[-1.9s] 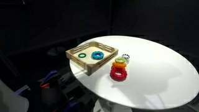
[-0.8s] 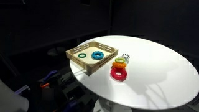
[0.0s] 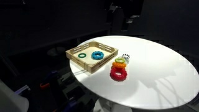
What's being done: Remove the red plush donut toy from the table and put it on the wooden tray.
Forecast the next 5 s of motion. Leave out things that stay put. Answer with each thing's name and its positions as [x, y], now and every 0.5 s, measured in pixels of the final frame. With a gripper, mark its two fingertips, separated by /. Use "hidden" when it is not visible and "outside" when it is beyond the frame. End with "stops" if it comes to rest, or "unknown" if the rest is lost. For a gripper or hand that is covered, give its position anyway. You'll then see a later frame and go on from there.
gripper: [124, 31]/[110, 24] [137, 48]/[122, 40] [138, 50]/[123, 42] [137, 56]/[123, 48] [133, 69]/[122, 58] [131, 78]/[121, 67] [130, 85]/[120, 73] [130, 84]/[121, 73] [130, 83]/[120, 72] [128, 83]/[119, 73] [126, 82]/[120, 75]

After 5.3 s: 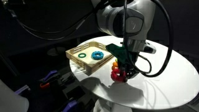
red plush donut toy: [119, 75] [120, 74] [118, 67] [116, 60] [108, 53] [102, 49] [99, 49] [97, 50] [98, 51] [99, 53] [99, 53]
gripper: [125, 81]/[121, 77] [126, 79]/[122, 76] [124, 73]/[121, 69] [122, 65]/[118, 62] [113, 57]/[110, 54] [104, 52]/[102, 50] [101, 52]/[98, 50] [101, 53]/[99, 51] [103, 54]/[98, 50] [108, 55]/[101, 49] [113, 52]/[104, 46]

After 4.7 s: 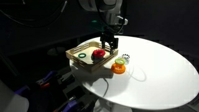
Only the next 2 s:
gripper: [111, 54]/[103, 48] [113, 50]/[104, 45] [115, 43]/[104, 39] [121, 28]/[107, 25] [122, 16]/[106, 14]

